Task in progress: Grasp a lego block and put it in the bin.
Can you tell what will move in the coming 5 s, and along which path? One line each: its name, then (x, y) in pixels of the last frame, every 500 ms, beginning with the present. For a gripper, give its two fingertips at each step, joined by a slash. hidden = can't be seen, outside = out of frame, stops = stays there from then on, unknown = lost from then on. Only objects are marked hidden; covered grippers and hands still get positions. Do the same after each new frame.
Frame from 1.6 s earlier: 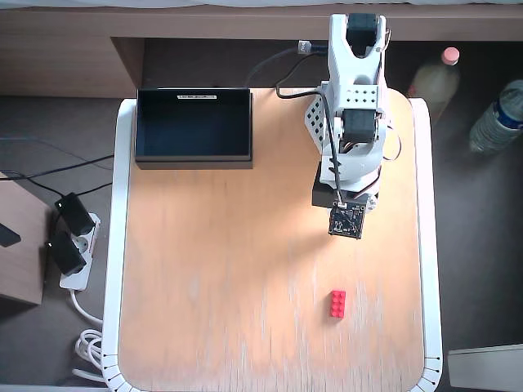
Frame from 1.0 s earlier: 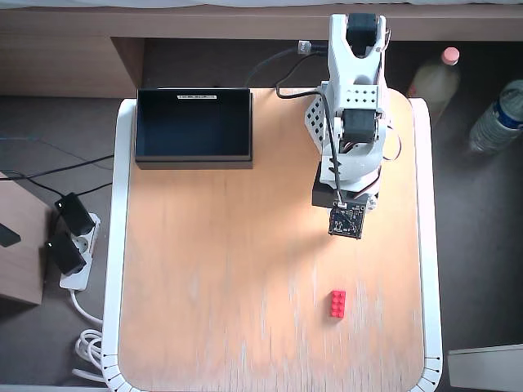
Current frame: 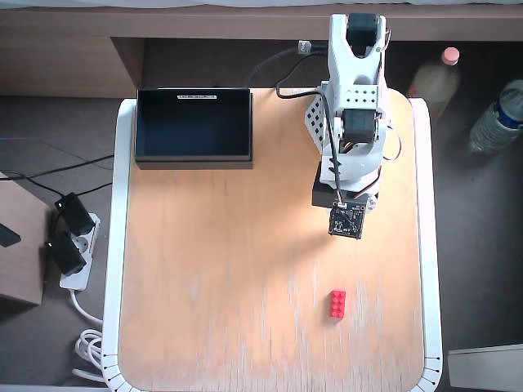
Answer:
gripper: (352, 292)/(352, 292) (352, 292)/(352, 292) (354, 292)/(354, 292) (358, 296)/(358, 296) (351, 333)/(351, 333) (317, 364)/(315, 361) (318, 385)/(311, 372) outside/(318, 381) outside/(317, 382) outside/(322, 390) outside

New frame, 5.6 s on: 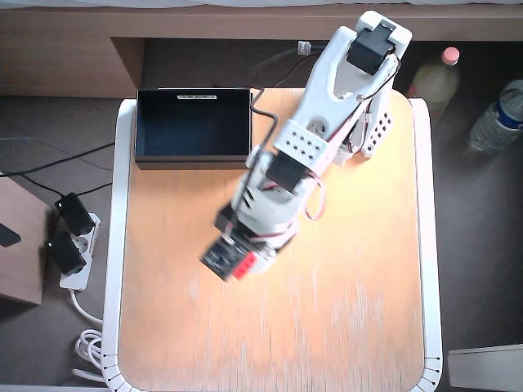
red lego brick: (243, 265) (193, 175) (193, 126) (192, 117) (181, 118) (181, 121) (182, 134) hidden (181, 133) stops
gripper: (207, 335)/(208, 333) (94, 200)/(97, 200) (77, 101)/(81, 103) (69, 98)/(75, 100) (60, 97)/(65, 99) (59, 97)/(66, 99) (53, 98)/(64, 101) (65, 133)/(65, 133) (189, 217)/(189, 217) (328, 270)/(328, 270) (355, 289)/(355, 289)

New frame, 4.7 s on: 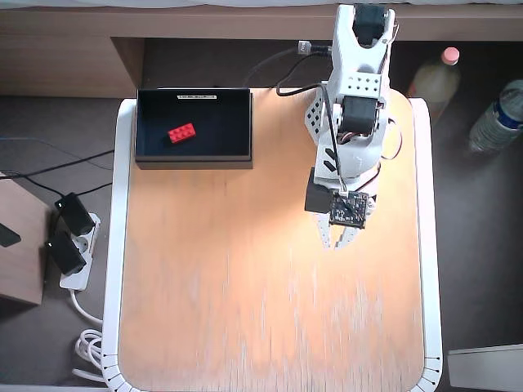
gripper: (342, 285)/(342, 285) (355, 292)/(355, 292) stops

